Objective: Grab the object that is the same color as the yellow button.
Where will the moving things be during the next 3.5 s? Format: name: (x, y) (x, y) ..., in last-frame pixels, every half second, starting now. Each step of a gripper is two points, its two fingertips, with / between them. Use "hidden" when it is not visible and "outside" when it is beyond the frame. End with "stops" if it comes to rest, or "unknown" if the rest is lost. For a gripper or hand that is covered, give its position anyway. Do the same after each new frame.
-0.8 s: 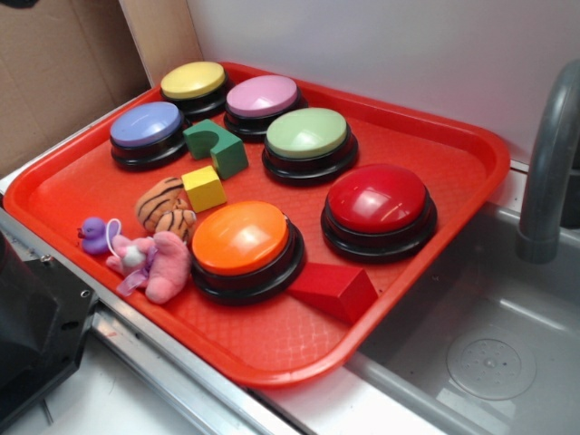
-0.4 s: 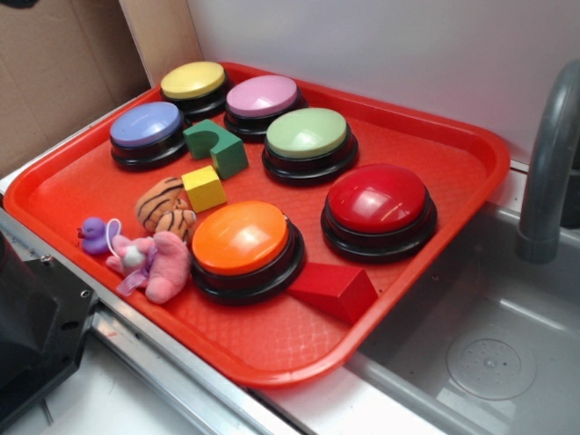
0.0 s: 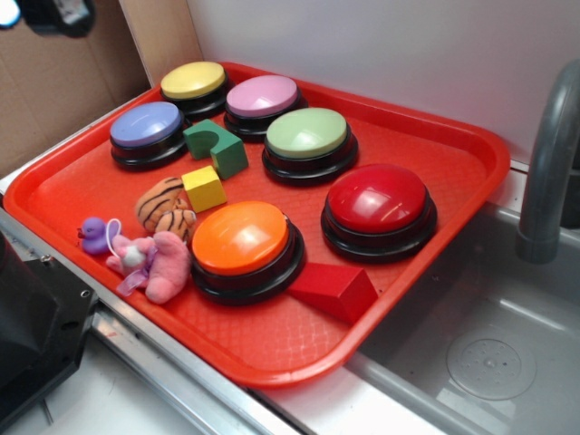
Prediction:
yellow cube block: (204, 188) (204, 188) (204, 188) (204, 188) (203, 189) (197, 180) (172, 134) (152, 98)
robot's right gripper: (17, 32)/(75, 37) (92, 97)/(168, 93) (144, 152)/(217, 141) (158, 187)/(227, 177) (174, 207)/(240, 196) (182, 212)/(235, 203) (161, 165)/(213, 165) (141, 105)/(187, 116)

